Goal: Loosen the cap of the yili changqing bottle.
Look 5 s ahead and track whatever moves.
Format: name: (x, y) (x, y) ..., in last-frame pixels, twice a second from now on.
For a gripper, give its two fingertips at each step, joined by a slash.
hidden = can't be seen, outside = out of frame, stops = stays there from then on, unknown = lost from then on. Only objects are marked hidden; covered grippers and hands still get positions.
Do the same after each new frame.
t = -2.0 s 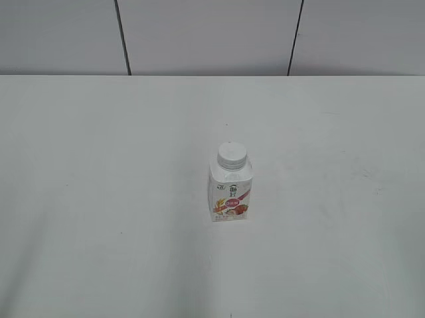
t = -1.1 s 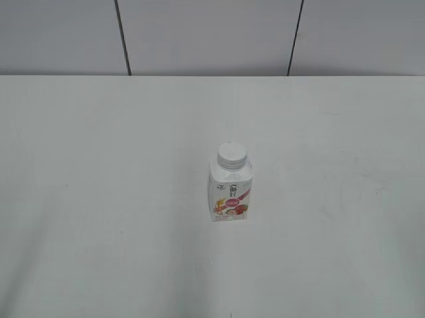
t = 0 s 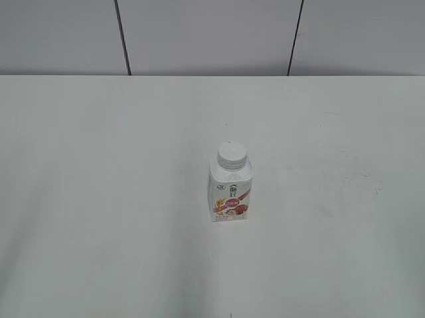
robot's left gripper: outside outside outside outside outside/(1, 86) (74, 119)/(94, 133) (118, 145)/(130, 171) (155, 143)/(162, 176) (200, 139)/(209, 169) (220, 147)/(228, 177) (223, 159)/(232, 189)

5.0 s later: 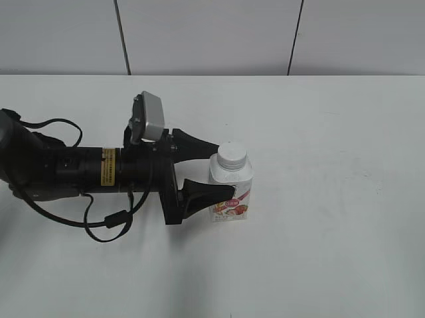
robot's right gripper: outside outside outside outside outside (335, 138)/(369, 131) (236, 128)/(270, 122) (218, 145)/(252, 141) (217, 156)/(250, 152) (220, 160)/(246, 156) (231, 167)/(237, 149)

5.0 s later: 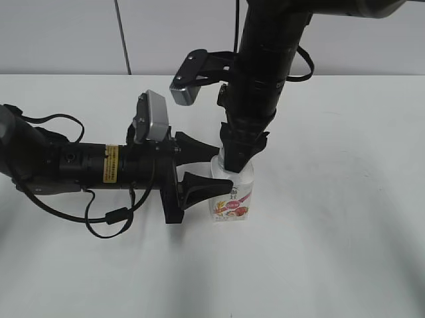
white bottle cap: (234, 155) (235, 153) (250, 126) (278, 116) (346, 133) (322, 164) (307, 168) (305, 173) stops
robot's left gripper: (225, 164)/(231, 187) (225, 164)/(231, 187) (225, 164)/(231, 187) (225, 164)/(231, 187) (225, 164)/(231, 187) (225, 164)/(231, 187) (225, 164)/(231, 187) (225, 164)/(231, 187) (223, 165)/(228, 199) (188, 136)/(193, 166) (137, 84)/(150, 114)
robot's right gripper: (233, 167)/(236, 148) (239, 165)/(234, 145) (240, 127)/(253, 110) (253, 115)/(278, 108) (339, 141)/(365, 136) (308, 169)/(330, 166) (297, 168)/(317, 166) (290, 168)/(323, 165) (293, 160)/(326, 157) (301, 135)/(334, 131) (311, 96)/(347, 90)

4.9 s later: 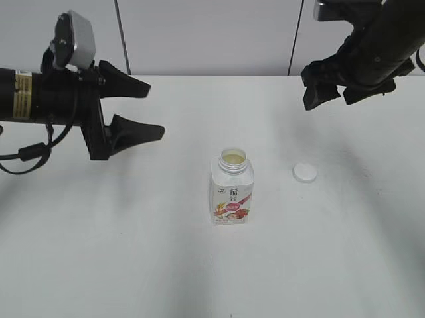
robot's left gripper: (155, 100)/(163, 131) (41, 50)/(75, 71) outside outside outside outside outside stops
robot's right gripper: (309, 107)/(344, 101) (326, 81)/(363, 72) (359, 79)/(401, 67) (408, 70)/outside outside outside outside outside stops

